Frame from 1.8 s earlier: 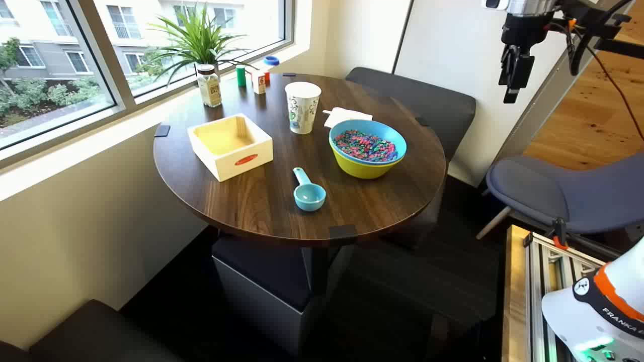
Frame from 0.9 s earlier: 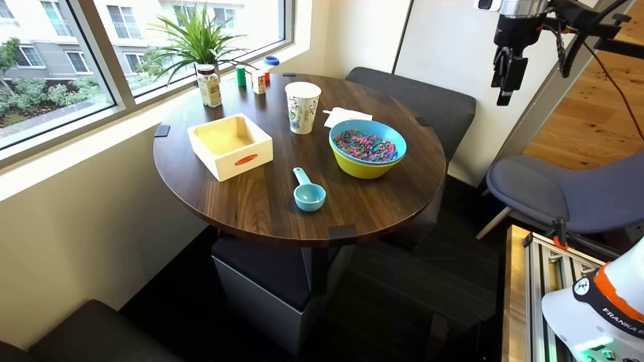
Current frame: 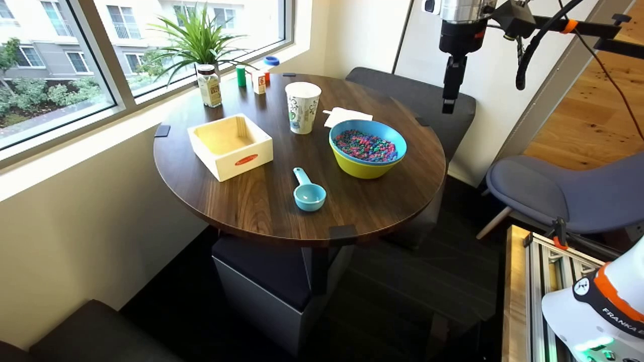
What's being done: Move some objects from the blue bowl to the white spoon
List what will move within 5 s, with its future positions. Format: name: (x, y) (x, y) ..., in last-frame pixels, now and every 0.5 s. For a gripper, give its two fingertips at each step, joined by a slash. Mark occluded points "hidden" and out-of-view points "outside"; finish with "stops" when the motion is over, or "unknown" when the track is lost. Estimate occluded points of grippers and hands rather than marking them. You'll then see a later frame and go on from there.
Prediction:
gripper: (452, 93)/(449, 112) (451, 92)/(447, 111) (414, 97)/(407, 118) (396, 117)/(384, 138) (378, 126)/(365, 146) (377, 127)/(364, 146) (366, 131)/(355, 148) (358, 140)/(354, 145) (356, 138)/(354, 140) (354, 129)/(352, 131) (367, 108)/(365, 110)

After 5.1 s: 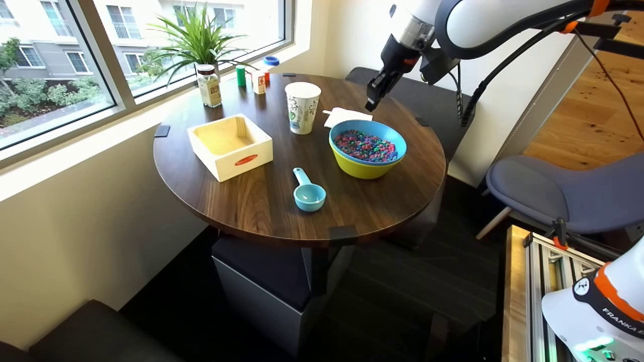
gripper: (371, 107)/(369, 109) (376, 107)/(374, 109) (373, 112)/(371, 113) (363, 113)/(361, 115) (358, 116)/(356, 117) (359, 116)/(354, 120) (360, 104)/(348, 114) (359, 98)/(346, 109) (366, 106)/(353, 116) (368, 120)/(355, 131) (362, 133)/(355, 140)

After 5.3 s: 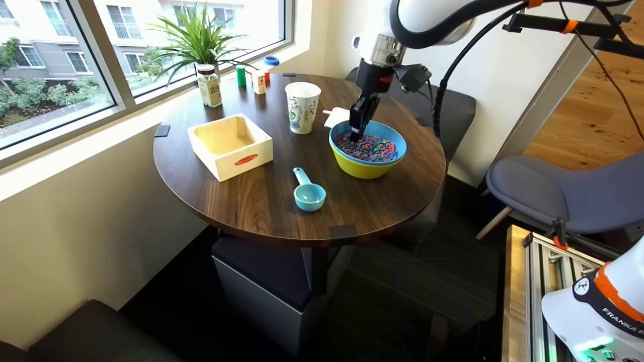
gripper: (358, 137)/(355, 141) (356, 139)/(355, 140) (357, 128)/(356, 129) (357, 128)/(356, 129) (363, 117)/(362, 118) (373, 105)/(372, 106) (368, 116)/(367, 117) (364, 116)/(363, 117) (361, 117)/(360, 118) (363, 116)/(357, 121) (365, 102)/(352, 112)

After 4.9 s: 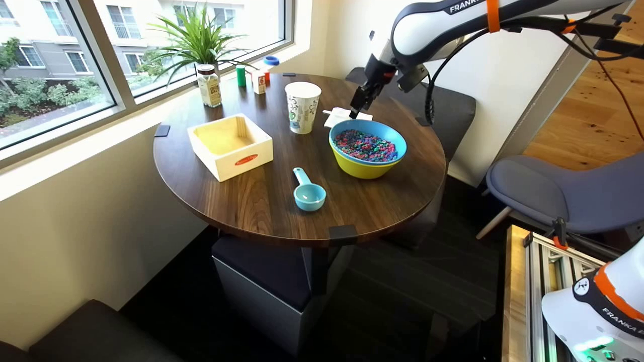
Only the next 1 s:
gripper: (365, 108)/(353, 117) (365, 88)/(349, 98) (373, 82)/(350, 91)

